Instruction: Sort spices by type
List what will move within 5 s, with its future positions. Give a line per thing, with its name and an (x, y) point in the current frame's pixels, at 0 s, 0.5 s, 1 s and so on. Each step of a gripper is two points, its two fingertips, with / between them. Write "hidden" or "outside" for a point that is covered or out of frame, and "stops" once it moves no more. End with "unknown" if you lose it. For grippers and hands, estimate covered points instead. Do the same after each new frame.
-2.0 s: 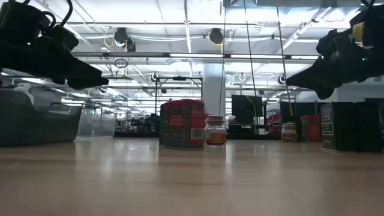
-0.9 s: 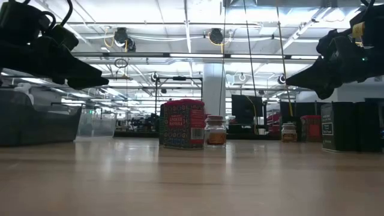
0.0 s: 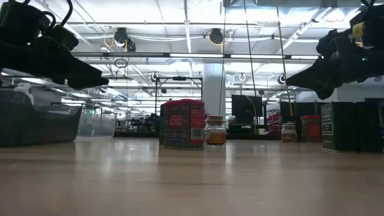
robot's left gripper: (108, 83)/(100, 76) (108, 83)/(100, 76) (109, 81)/(101, 72) (112, 65)/(108, 44) (108, 28)/(90, 0) (119, 21)/(104, 5) (124, 27)/(110, 12) (126, 43)/(113, 31) (128, 46)/(115, 34) (128, 47)/(115, 36) (127, 50)/(114, 38)
robot's right gripper: (286, 83)/(286, 83) (286, 83)/(286, 83) (283, 57)/(283, 57) (279, 33)/(279, 33) (264, 22)/(261, 30) (310, 23)/(307, 37) (312, 39)/(303, 51) (336, 52)/(325, 60) (372, 80)/(346, 85) (383, 99)/(352, 102) (374, 105)/(349, 109)

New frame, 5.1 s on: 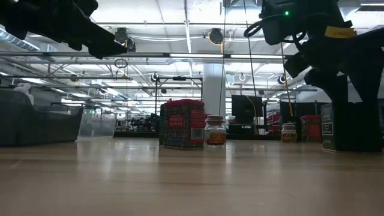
black pepper tin: (368, 127) (372, 124) (375, 121) (355, 108) (298, 78) (241, 49) (169, 51) (135, 48) (130, 44) (116, 29) (117, 27)
black pepper tin: (339, 127) (339, 127) (339, 127) (334, 129) (320, 134) (307, 140) stops
robot's left gripper: (127, 50)/(114, 39) (127, 51)/(114, 39) (127, 51)/(114, 39) (127, 50)/(114, 38) (125, 55)/(117, 46) (115, 55)/(114, 48) (90, 48)/(102, 41) (99, 31)/(102, 14) (118, 46)/(115, 25) (124, 37)/(116, 7) (123, 46)/(112, 14)
robot's right gripper: (373, 105)/(348, 109) (377, 116)/(353, 118) (375, 115)/(359, 116) (380, 79)/(363, 84) (293, 30)/(292, 41) (244, 29)/(246, 40) (170, 52)/(169, 57) (140, 46)/(142, 49) (141, 41)/(136, 42) (133, 27)/(126, 24) (130, 24)/(124, 22)

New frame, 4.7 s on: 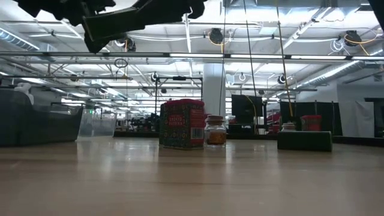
black pepper tin: (114, 24) (118, 29) (148, 57) (164, 61) (147, 76) (167, 92) (200, 107) (209, 109) (187, 90) (155, 61) (125, 31)
robot's left gripper: (123, 38)/(114, 8) (126, 45)/(115, 14) (115, 43)/(113, 28) (118, 46)/(115, 34) (112, 48)/(108, 36) (111, 50)/(107, 38) (112, 49)/(107, 38) (112, 49)/(107, 39) (118, 47)/(113, 38) (117, 41)/(112, 22) (122, 47)/(116, 22)
robot's right gripper: (130, 23)/(124, 21) (134, 29)/(127, 28) (151, 60)/(153, 62) (167, 43)/(170, 51) (146, 74)/(149, 81) (174, 91)/(174, 95) (201, 100)/(199, 101) (216, 100)/(213, 102) (192, 97)/(190, 99) (161, 49)/(155, 55) (142, 19)/(131, 26)

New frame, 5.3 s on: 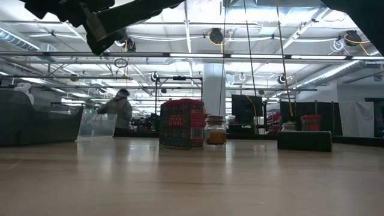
black pepper tin: (117, 19) (111, 11) (108, 8) (106, 10) (109, 23) (82, 37) (75, 48) (69, 58) (63, 60) (62, 53) (63, 42)
robot's left gripper: (122, 37)/(108, 5) (119, 35)/outside (118, 25)/outside (113, 18)/(104, 3) (114, 26)/(108, 15) (83, 40)/(79, 32) (68, 60)/(63, 58) (73, 57)/(69, 57) (67, 61)/(63, 62) (59, 42)/(56, 41) (60, 36)/(55, 33)
robot's right gripper: (138, 13)/(127, 20) (127, 5)/(117, 10) (127, 5)/(117, 10) (126, 4)/(115, 8) (145, 18)/(134, 23) (162, 46)/(155, 58) (158, 53)/(151, 64) (156, 49)/(149, 61) (154, 46)/(147, 59) (130, 33)/(129, 46) outside/(110, 9)

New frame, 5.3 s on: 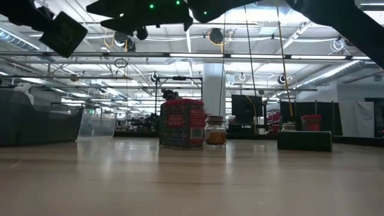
black pepper tin: (64, 35) (68, 41) (68, 43) (67, 43) (67, 44) (66, 51) (65, 63) (63, 74) (63, 84) (64, 92) (65, 96)
robot's left gripper: (68, 35)/(62, 33) (73, 42)/(68, 40) (73, 42)/(68, 41) (72, 43)/(67, 41) (72, 43)/(67, 41) (72, 43)/(67, 42) (69, 41)/(62, 39) (69, 20)/(62, 14) stops
robot's right gripper: (88, 10)/(101, 24) (78, 24)/(91, 36) (69, 29)/(82, 42) (69, 33)/(80, 42) (74, 32)/(82, 38) (77, 38)/(81, 41) (79, 49)/(84, 52) (71, 66)/(77, 69) (69, 76)/(75, 79) (71, 83)/(77, 85) (72, 88)/(78, 90)

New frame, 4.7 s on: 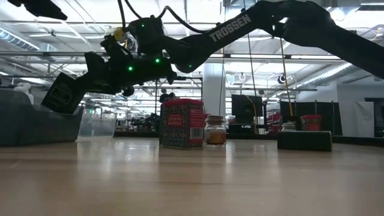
black pepper tin: (64, 95) (65, 97) (66, 98) (67, 99) (67, 99) (67, 99) (62, 120) (59, 120) (59, 120) (57, 120) (55, 120)
robot's right gripper: (71, 85)/(77, 87) (72, 88)/(78, 90) (73, 88)/(79, 90) (73, 88)/(79, 90) (73, 88)/(79, 90) (73, 88)/(79, 90) (73, 88)/(83, 91) (64, 83)/(73, 86) (89, 80)/(93, 81) (97, 98)/(97, 98) (94, 108)/(94, 108)

